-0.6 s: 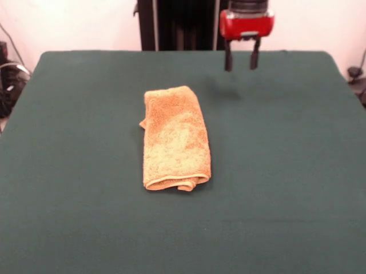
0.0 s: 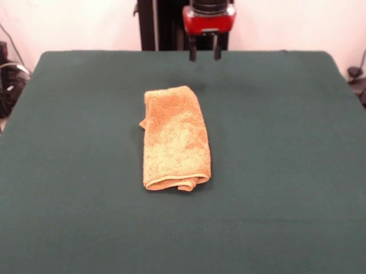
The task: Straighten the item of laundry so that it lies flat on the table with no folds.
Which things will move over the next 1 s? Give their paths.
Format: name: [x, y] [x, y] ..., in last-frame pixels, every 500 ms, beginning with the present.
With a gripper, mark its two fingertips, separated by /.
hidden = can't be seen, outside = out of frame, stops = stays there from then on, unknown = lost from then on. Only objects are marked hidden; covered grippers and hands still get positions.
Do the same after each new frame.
gripper: [214, 57]/[196, 58] [209, 44]/[190, 45] [203, 51]/[183, 51]

